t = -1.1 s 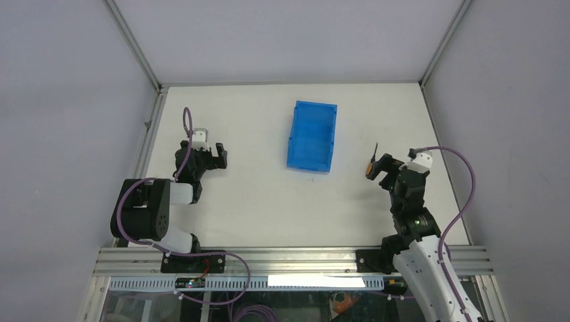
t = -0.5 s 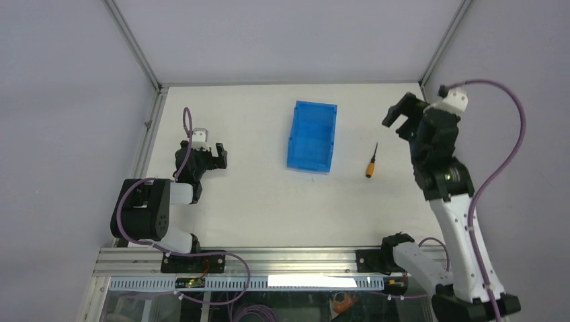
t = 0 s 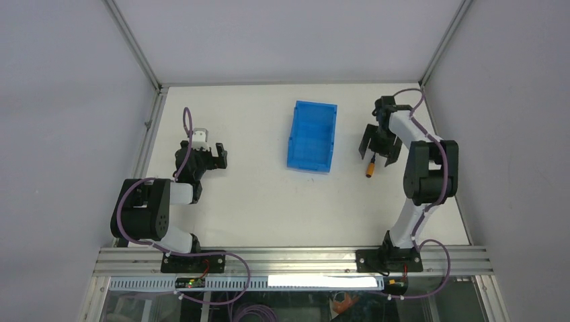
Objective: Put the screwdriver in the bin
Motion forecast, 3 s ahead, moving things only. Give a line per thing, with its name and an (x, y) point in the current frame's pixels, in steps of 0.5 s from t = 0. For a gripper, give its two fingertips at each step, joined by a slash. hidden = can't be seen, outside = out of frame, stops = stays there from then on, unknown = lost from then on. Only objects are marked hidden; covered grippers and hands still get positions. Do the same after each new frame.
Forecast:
orange-handled screwdriver: (372, 160) (373, 152) (360, 122) (314, 134) (314, 145) stops
right gripper: (362, 158)/(387, 165) (368, 157)/(375, 158) (355, 130)/(362, 131) (310, 143)/(318, 143) (305, 155)/(321, 155) (299, 131)/(336, 131) (352, 147)/(372, 152)

